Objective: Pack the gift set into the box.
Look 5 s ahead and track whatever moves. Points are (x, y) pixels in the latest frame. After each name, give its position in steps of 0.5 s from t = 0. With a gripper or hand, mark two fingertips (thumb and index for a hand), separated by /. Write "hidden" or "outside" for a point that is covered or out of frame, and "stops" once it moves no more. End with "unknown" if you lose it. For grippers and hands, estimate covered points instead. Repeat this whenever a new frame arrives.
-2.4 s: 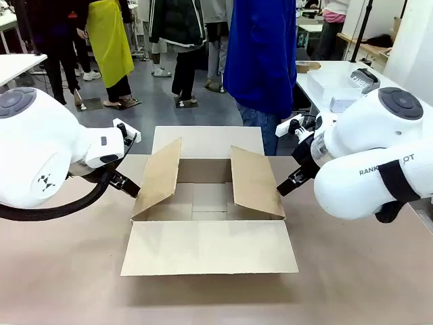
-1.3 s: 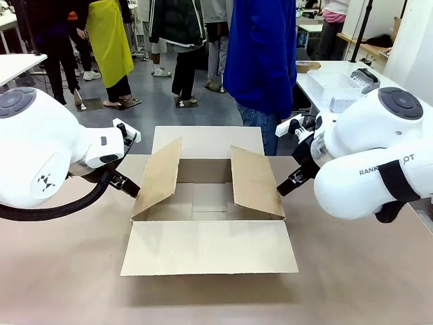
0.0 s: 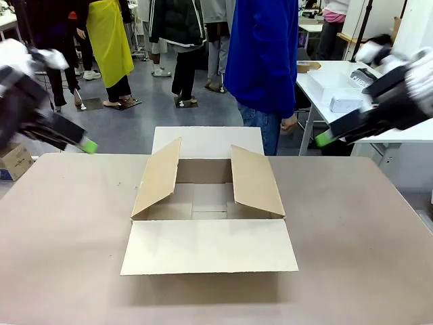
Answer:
gray zippered pencil pouch: (365, 81) (365, 81) (365, 81) (366, 79) (366, 72) (346, 63) hidden hidden hidden hidden hidden
hand on the right: outside outside (335, 62)/(345, 61) (362, 75)/(371, 72) (361, 69)/(370, 64) (342, 61)/(350, 54) outside outside outside outside outside
robot's left gripper: (102, 150)/(76, 144) outside outside outside (11, 129)/(21, 159) (100, 163)/(101, 187) (166, 166)/(138, 182) (181, 156)/(147, 171) stops
robot's right gripper: (350, 143)/(325, 143) outside outside outside (402, 157)/(399, 129) (305, 180)/(285, 172) (274, 172)/(242, 170) (282, 172)/(248, 169) (286, 173)/(258, 160) (285, 160)/(256, 149) (285, 158)/(256, 147)

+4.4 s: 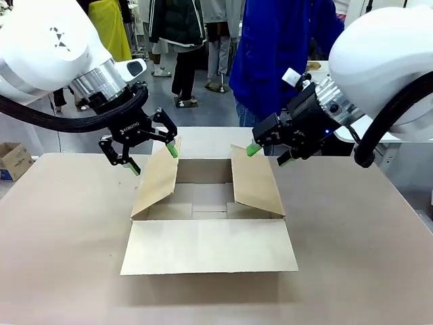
robot's left gripper: (182, 155)/(148, 170) (182, 156)/(148, 171) (194, 157)/(157, 166) (192, 167)/(158, 168) (180, 163)/(146, 160) (159, 147)/(123, 147) (129, 152)/(93, 159) (121, 171)/(90, 183) (125, 170)/(95, 183) stops
robot's right gripper: (285, 164)/(256, 152) (284, 158)/(255, 147) (285, 158)/(256, 147) (285, 158)/(256, 147) (285, 158)/(256, 147) (285, 158)/(256, 147) (285, 158)/(256, 147) (285, 158)/(256, 147) (285, 158)/(256, 147) (258, 170)/(226, 168) (264, 164)/(231, 169)

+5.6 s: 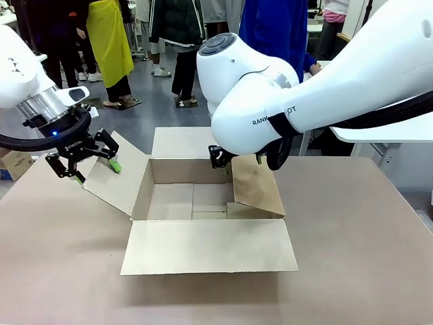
gray zippered pencil pouch: hidden hidden hidden (332, 66) (327, 71) (317, 79) (306, 96) (288, 89) (249, 134) (210, 180) (210, 205)
small white case: hidden hidden hidden (315, 67) (304, 72) (290, 79) (279, 94) (261, 85) (225, 126) (189, 167) (190, 189)
white plastic basket: hidden (334, 85) hidden (325, 72) (316, 77) (303, 85) (293, 101) (281, 93) (242, 137) (203, 181) (205, 194)
hand on the left: outside outside outside (319, 73)/(319, 82) (300, 73)/(304, 83) (275, 74)/(283, 86) (261, 90)/(268, 103) (242, 79)/(237, 93) (200, 116)/(192, 128) (158, 153)/(146, 163) (163, 179)/(146, 194)
hand on the right: (314, 74)/(321, 70) (326, 65)/(332, 61) outside (311, 58)/(323, 58) (308, 62)/(320, 63) (309, 68)/(318, 69) (312, 82)/(320, 87) (312, 78)/(319, 83) (284, 117)/(292, 124) (256, 157)/(265, 165) (250, 180)/(263, 192)
robot's right gripper: (265, 162)/(234, 171) (278, 153)/(246, 162) (311, 144)/(275, 149) (337, 163)/(302, 157) (337, 175)/(306, 165) stops

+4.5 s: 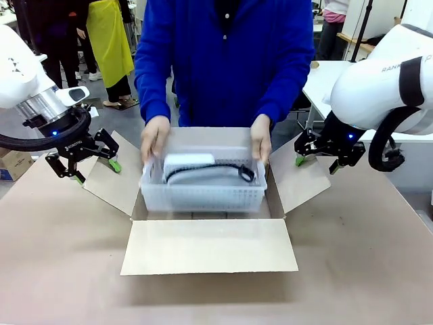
cardboard box: (208, 202) (208, 202) (208, 202) (206, 203) (203, 203) (202, 203) (202, 203) (208, 206) (209, 215) (208, 212) (207, 207)
gray zippered pencil pouch: (210, 180) (210, 205) (210, 205) (210, 205) (210, 205) (210, 205) (210, 205) (210, 205) (210, 205) hidden hidden
small white case: (189, 167) (190, 189) (190, 189) (190, 189) (190, 189) (190, 189) (190, 189) (190, 189) (190, 189) hidden hidden
white plastic basket: (203, 181) (205, 194) (205, 194) (205, 194) (205, 194) (205, 194) (205, 194) (205, 194) (205, 194) hidden hidden
hand on the left: (158, 153)/(146, 163) (163, 179)/(146, 194) (210, 100)/(216, 108) outside outside outside (110, 134)/(123, 141) (146, 146)/(155, 165) (116, 167)/(139, 185) (122, 174)/(135, 191) (141, 175)/(138, 195)
hand on the right: (256, 157)/(265, 165) (250, 180)/(263, 192) (242, 103)/(231, 105) outside outside (269, 149)/(273, 156) (290, 144)/(291, 159) (261, 161)/(269, 170) (254, 165)/(276, 179) (246, 164)/(269, 176) (236, 164)/(255, 171)
robot's left gripper: (125, 169)/(94, 182) (125, 169)/(94, 182) (125, 169)/(94, 182) (115, 159)/(87, 177) (11, 124)/(20, 163) (10, 120)/(18, 158) (11, 123)/(18, 161) stops
robot's right gripper: (337, 172)/(305, 163) (337, 172)/(305, 163) (337, 172)/(305, 163) (344, 167)/(314, 153) (427, 183)/(426, 147) (407, 168)/(397, 135) (412, 169)/(402, 136) stops

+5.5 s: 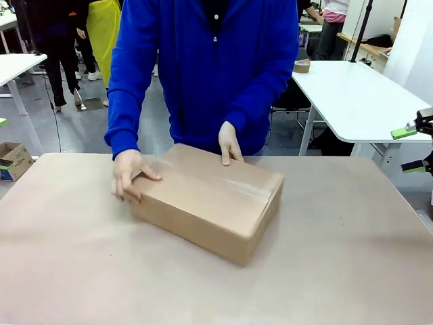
hand on the left: (160, 177)/(140, 198) (183, 154)/(152, 152) (187, 153)/(160, 160) (187, 153)/(161, 166) stops
hand on the right: (226, 164)/(242, 165) (242, 183)/(260, 196) (242, 180)/(258, 198) (238, 160)/(254, 178) (237, 156)/(253, 174) stops
robot's left gripper: (11, 123)/(19, 162) (11, 123)/(19, 162) (11, 123)/(19, 162) (19, 128)/(32, 163) (85, 170)/(109, 187) (124, 163)/(142, 168) (176, 183)/(185, 162) (181, 188)/(188, 165) (187, 198)/(193, 175) (188, 194)/(193, 172) (188, 194)/(193, 172)
robot's right gripper: (412, 169)/(402, 136) (412, 169)/(402, 136) (412, 169)/(402, 136) (374, 167)/(364, 143) (278, 173)/(273, 174) (261, 165)/(262, 176) (240, 161)/(243, 181) (238, 163)/(242, 183) (232, 171)/(235, 190) stops

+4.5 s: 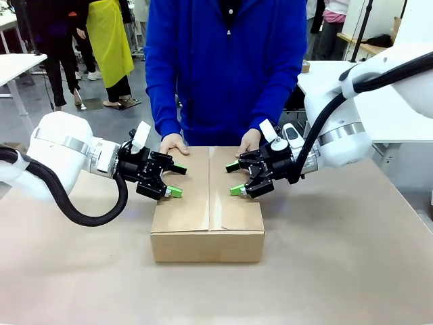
brown tape roll: (302, 67) (302, 67) (302, 67) (302, 67) (302, 67) (302, 67) (289, 83) (272, 102) (232, 104) (225, 108) (221, 119)
hand on the left: (187, 153)/(162, 166) (187, 153)/(162, 166) (193, 152)/(170, 163) (225, 147)/(217, 157) (249, 143)/(243, 152) (267, 126)/(261, 133) (268, 113)/(266, 121) (266, 102)/(267, 112) (223, 110)/(218, 116) (206, 126)/(212, 134) (206, 203)/(205, 208)
hand on the right: (237, 156)/(253, 171) (237, 156)/(253, 171) (242, 151)/(254, 159) (255, 131)/(265, 134) (293, 81)/(302, 79) (292, 67)/(302, 63) (277, 78)/(288, 76) (261, 93)/(274, 94) (224, 87)/(237, 104) (224, 89)/(231, 106) (218, 106)/(227, 128)

